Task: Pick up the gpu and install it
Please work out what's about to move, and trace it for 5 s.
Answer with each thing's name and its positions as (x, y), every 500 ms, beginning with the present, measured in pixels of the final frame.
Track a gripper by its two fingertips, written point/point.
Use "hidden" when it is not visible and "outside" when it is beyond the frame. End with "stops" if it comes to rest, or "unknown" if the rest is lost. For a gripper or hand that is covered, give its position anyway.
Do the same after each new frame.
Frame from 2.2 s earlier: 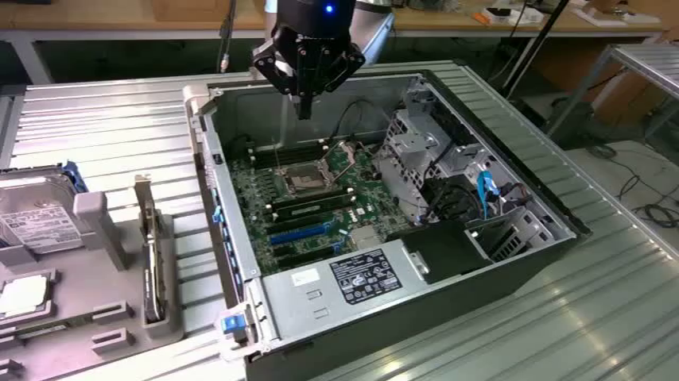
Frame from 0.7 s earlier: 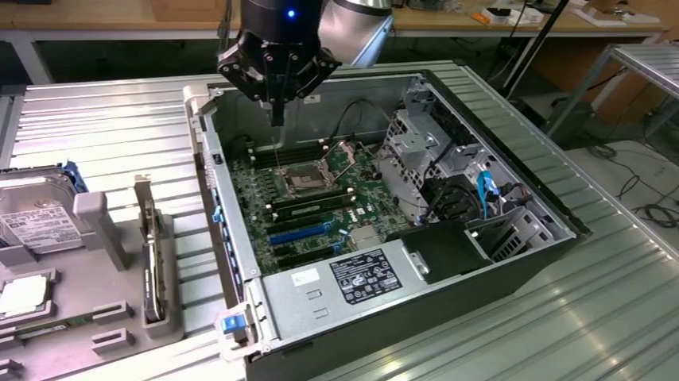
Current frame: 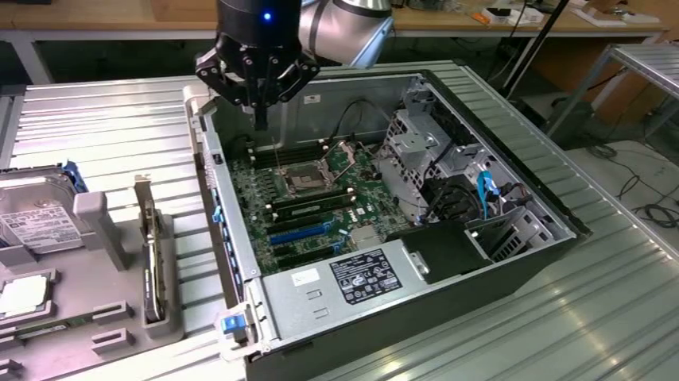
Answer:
gripper: (317, 134)/(317, 134) (308, 135)/(307, 135) (298, 136)/(297, 136) (290, 137)/(290, 137) (281, 137)/(281, 137) (273, 138)/(273, 138) (261, 139)/(261, 139) (253, 140)/(252, 140) (245, 141)/(244, 141) (234, 144)/(233, 144) (228, 151)/(228, 151)

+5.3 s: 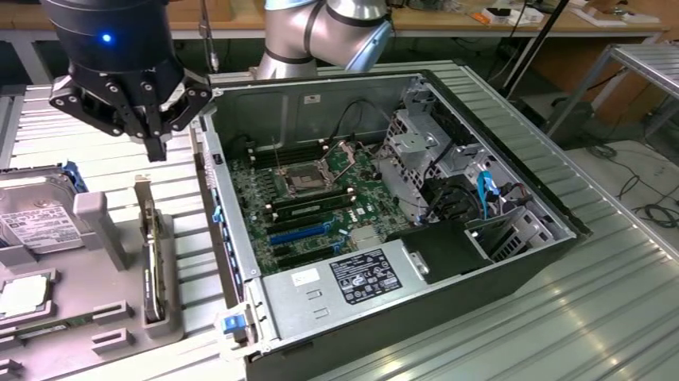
gripper: (222, 155)/(221, 155) (211, 161)/(211, 161) (202, 168)/(201, 168) (192, 176)/(191, 176) (190, 177)/(189, 177) (188, 181)/(187, 181) (188, 181)/(187, 181) (189, 181)/(186, 181) (204, 180)/(170, 182) stops

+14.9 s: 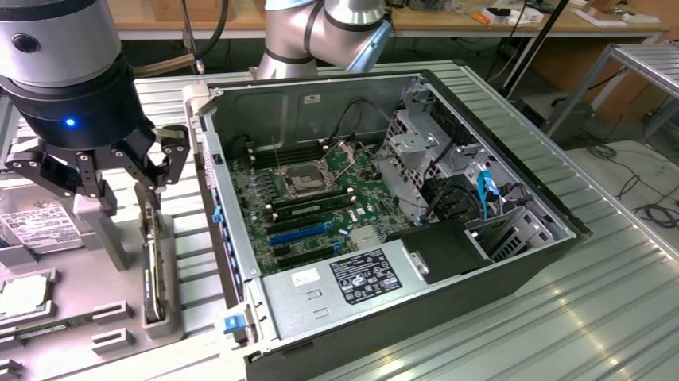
gripper: (210, 204)/(173, 206) (210, 204)/(173, 207) (210, 205)/(173, 207) (211, 206)/(174, 208) (211, 207)/(174, 209) (211, 209)/(175, 212) (211, 212)/(175, 215) stops

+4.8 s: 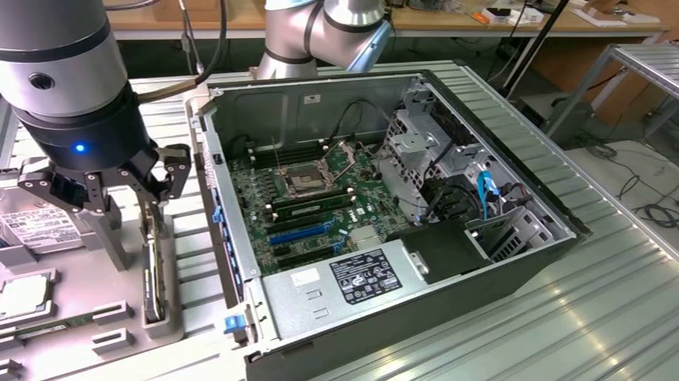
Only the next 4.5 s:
gripper: (210, 216)/(175, 219) (211, 219)/(175, 222) (210, 221)/(175, 223) (209, 222)/(174, 225) (208, 224)/(173, 227) (207, 225)/(172, 228) (207, 233)/(172, 236) (208, 240)/(173, 243) (209, 245)/(173, 249) (210, 252)/(174, 256)

